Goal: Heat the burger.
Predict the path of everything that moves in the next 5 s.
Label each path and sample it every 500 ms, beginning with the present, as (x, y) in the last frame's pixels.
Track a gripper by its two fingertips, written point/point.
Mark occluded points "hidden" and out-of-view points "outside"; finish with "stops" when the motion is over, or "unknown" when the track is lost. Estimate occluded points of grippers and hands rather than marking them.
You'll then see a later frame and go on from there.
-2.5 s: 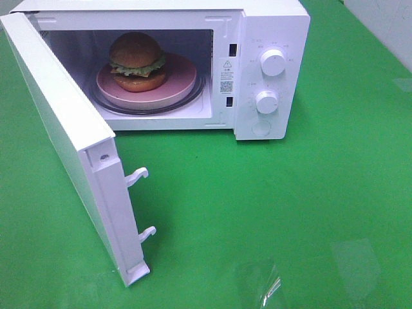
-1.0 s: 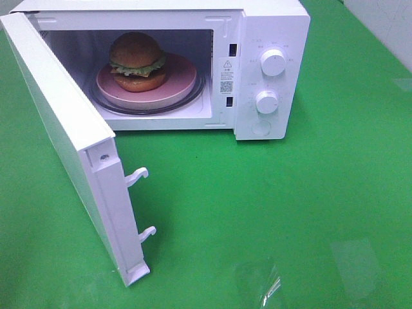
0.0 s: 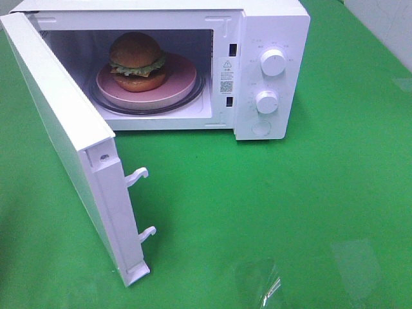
white microwave door: (72, 136) (72, 136) (72, 136) (78, 132) (109, 109) (128, 90) (131, 81) stops
left gripper: outside outside outside (24, 117)/(32, 118) (73, 97)/(81, 97) (112, 75)/(120, 75) (139, 58)/(148, 58) (158, 69)/(167, 70) (159, 102)/(169, 103) (160, 135)/(171, 137) (89, 134)/(100, 136)

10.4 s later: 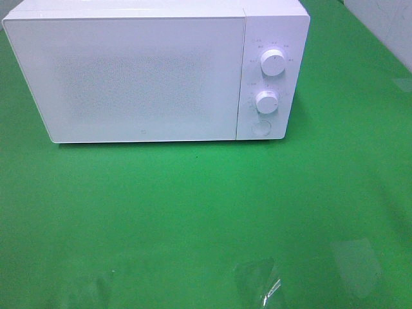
right gripper: outside (374, 68)/(394, 68) (339, 62)/(366, 64) (294, 88)/(319, 93) (259, 104)/(294, 105) (246, 106)/(284, 106) (244, 100)/(283, 100) (247, 100)/(286, 100) (245, 102)/(282, 102) (255, 102)/(277, 102) (256, 98)/(277, 105)

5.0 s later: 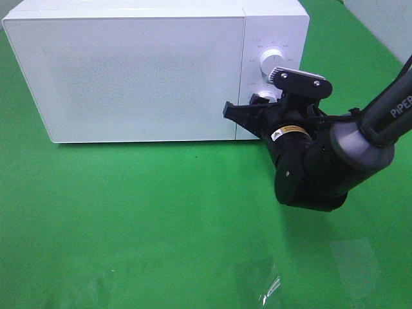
right gripper: (256, 98)/(277, 105) (263, 92)/(270, 111) (265, 91)/(267, 113) (262, 91)/(265, 117) (257, 90)/(261, 126) (234, 117)/(250, 138) (256, 136)/(275, 143) (306, 148)/(333, 149) outside outside outside

